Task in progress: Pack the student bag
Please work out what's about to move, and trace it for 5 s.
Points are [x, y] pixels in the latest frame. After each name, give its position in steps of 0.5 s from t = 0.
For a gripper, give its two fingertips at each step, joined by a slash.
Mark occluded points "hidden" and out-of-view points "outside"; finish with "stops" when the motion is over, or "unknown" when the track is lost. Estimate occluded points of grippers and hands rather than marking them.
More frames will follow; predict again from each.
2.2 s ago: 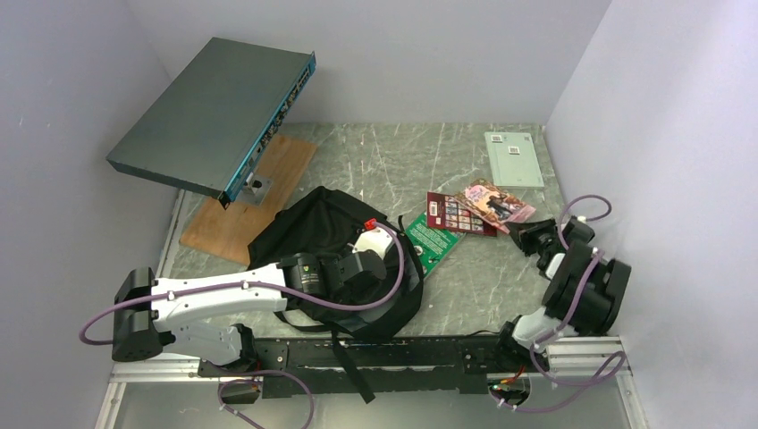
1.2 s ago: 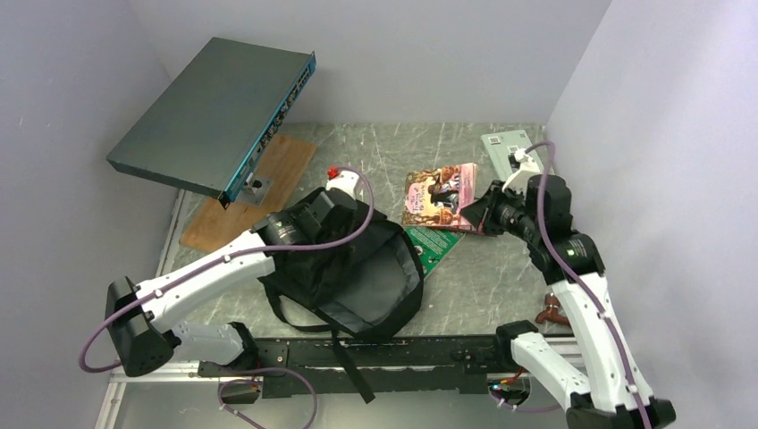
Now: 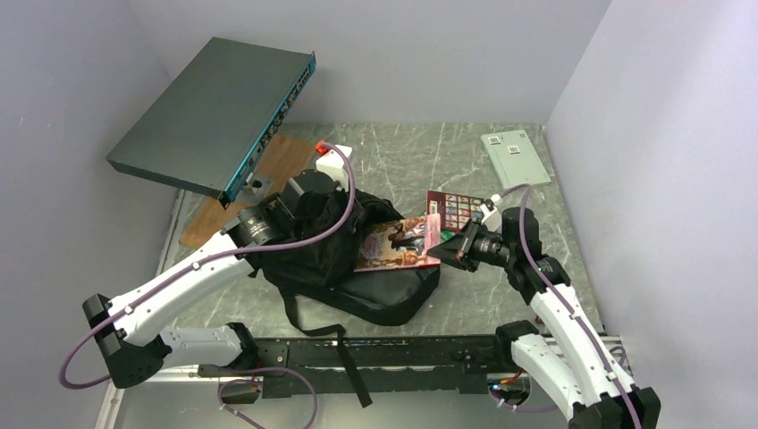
maroon book with picture grid: [461, 213] [461, 213] [461, 213] [461, 213] [461, 213] [461, 213] [461, 213] [461, 213] [460, 213] [453, 205] [457, 177]
left gripper: [347, 206]/[343, 213] [359, 207]/[356, 214] [371, 207]/[368, 214] [371, 213]/[367, 220] [349, 227]/[346, 233] [337, 236]/[335, 242] stops
right gripper: [428, 249]/[430, 254] [414, 244]/[415, 250] [400, 240]/[401, 246] [405, 228]/[404, 241] [443, 205]/[436, 234] [481, 202]/[475, 236] [484, 230]/[490, 257] [485, 220]/[485, 243] [493, 205]/[495, 225] [480, 206]/[482, 212] [486, 172]/[488, 177]

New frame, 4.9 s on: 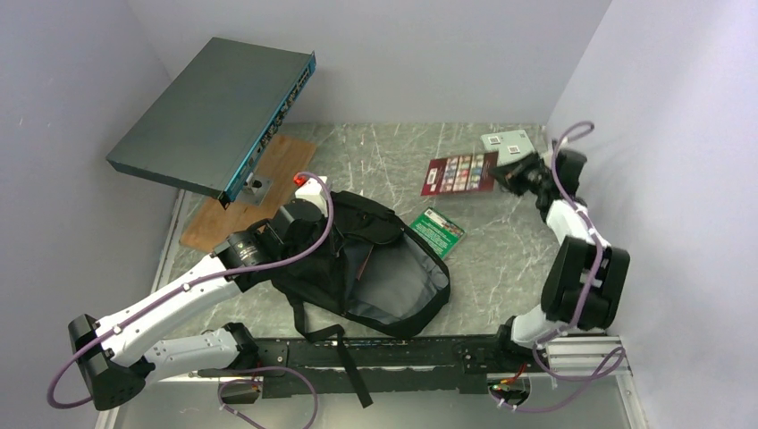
maroon book with picture grid: [459, 174] [437, 198] [425, 249] [405, 293] [388, 256] hidden hidden hidden hidden hidden hidden
left gripper: [339, 238]/[336, 244] [339, 238]/[336, 244] [347, 237]/[344, 243] [355, 233]/[352, 239] [367, 232]/[364, 238] [368, 232]/[364, 238] [368, 232]/[365, 238] [368, 232]/[364, 238] [367, 232]/[364, 238] [366, 232]/[363, 238] [358, 235]/[354, 241]
right gripper: [490, 171]/[493, 175] [454, 185]/[456, 191] [452, 236]/[454, 241] [430, 268]/[432, 272] [414, 246]/[416, 251] [396, 253]/[399, 258] [379, 259]/[381, 265] [374, 260]/[377, 267] [371, 255]/[373, 268] [375, 248]/[375, 269] [413, 256]/[420, 279]

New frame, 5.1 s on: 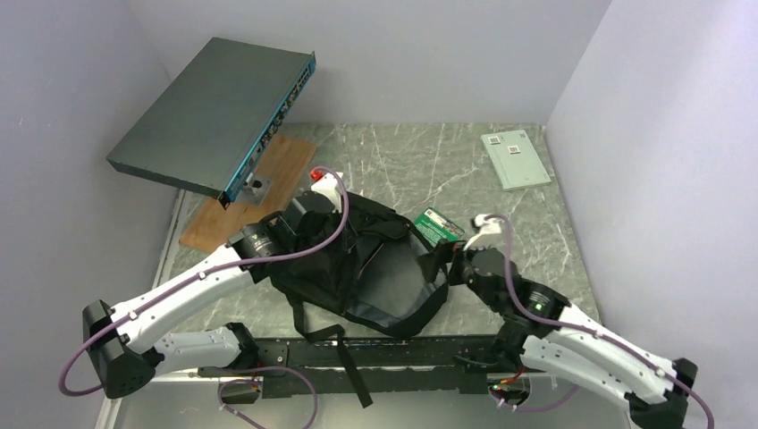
thick green paperback book: [431, 239] [431, 239] [431, 239] [430, 236] [433, 233] [439, 224] [444, 217] [445, 216] [463, 214] [427, 208] [382, 216]
left gripper: [356, 236]/[353, 242] [354, 242]/[351, 248] [353, 248]/[349, 254] [356, 246]/[352, 254] [397, 233]/[390, 249] [456, 223]/[449, 243] [472, 230]/[465, 246] [474, 234]/[468, 246] [470, 217]/[470, 228] [421, 211]/[423, 222] [370, 220]/[375, 231]
right gripper: [419, 257]/[428, 281] [442, 236]/[450, 257] [456, 221]/[469, 237] [457, 225]/[459, 229] [458, 218]/[460, 223] [468, 211]/[471, 216] [479, 212]/[482, 218] [481, 212]/[483, 218] [482, 190]/[490, 207] [479, 176]/[493, 199] [467, 168]/[490, 193]

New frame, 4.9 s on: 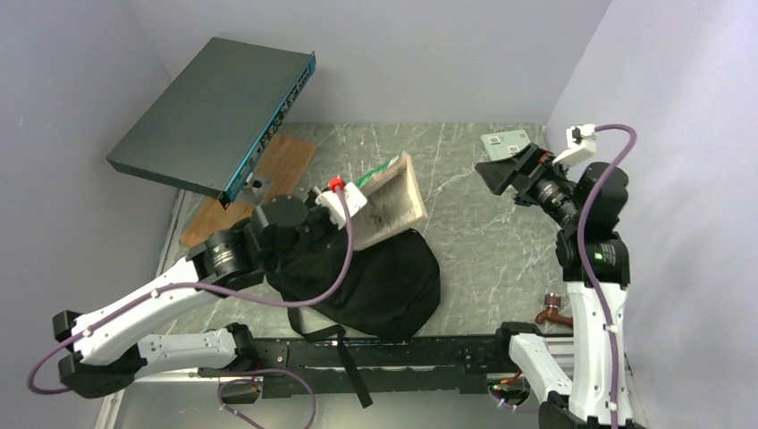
thick green paperback book: [384, 203] [384, 236] [388, 257] [390, 269] [393, 262] [445, 229] [483, 207] [471, 226] [455, 250] [405, 277] [400, 258]
left gripper: [367, 209]/[372, 219] [382, 238]/[385, 250] [395, 257]/[396, 270] [399, 268]/[398, 284] [383, 266]/[381, 293] [407, 275]/[400, 297] [425, 281]/[416, 298] [425, 276]/[421, 284] [393, 251]/[391, 258] [381, 243]/[379, 250] [386, 243]/[383, 250]
right gripper: [476, 166]/[495, 193] [446, 197]/[469, 219] [423, 230]/[446, 249] [408, 252]/[426, 265] [408, 249]/[410, 254] [458, 227]/[461, 236] [493, 212]/[498, 224] [479, 224]/[484, 234] [466, 243]/[471, 250] [428, 264]/[433, 270] [419, 251]/[423, 256]

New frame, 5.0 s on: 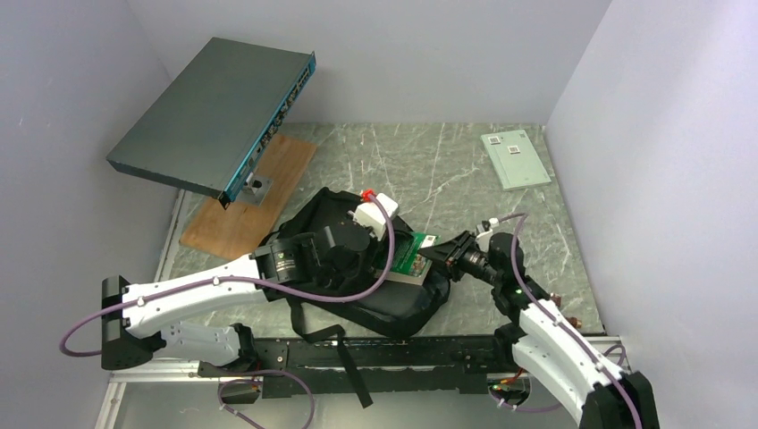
left gripper: [386, 243]/[384, 250] [399, 245]/[396, 252] [405, 248]/[402, 255] [403, 251]/[399, 258] [400, 254]/[396, 262] [393, 259]/[389, 267] [389, 268]/[384, 279] [399, 273]/[389, 299] [381, 278]/[390, 309] [366, 279]/[382, 310] [380, 276]/[389, 310]
right gripper: [418, 250]/[423, 255] [409, 252]/[412, 257] [402, 255]/[404, 260] [395, 251]/[398, 258] [391, 244]/[394, 254] [407, 253]/[413, 273] [441, 241]/[452, 263] [466, 190]/[481, 204] [491, 147]/[507, 161] [509, 140]/[522, 152] [504, 159]/[516, 171]

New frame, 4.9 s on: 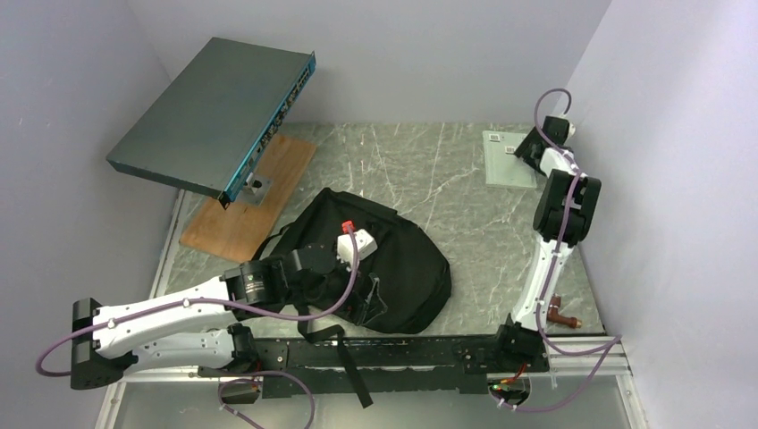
pale green notebook: [509, 159] [503, 166] [503, 166] [503, 166] [503, 166] [487, 174] [457, 189] [425, 203] [416, 208] stops
left gripper: [377, 277]/[386, 311] [393, 273]/[400, 309] [390, 274]/[398, 310] [393, 276]/[396, 314] [397, 275]/[398, 312] [399, 275]/[398, 312] [407, 225]/[403, 264] [415, 172]/[408, 213] [425, 173]/[413, 210] [460, 207]/[434, 234] [431, 175]/[414, 209]
right gripper: [515, 152]/[526, 164] [458, 193]/[474, 202] [504, 129]/[518, 139] [507, 137]/[520, 146] [505, 135]/[519, 145] [495, 143]/[512, 156] [473, 170]/[489, 183] [450, 197]/[465, 210] [443, 212]/[454, 223] [450, 211]/[460, 223] [438, 201]/[451, 216]

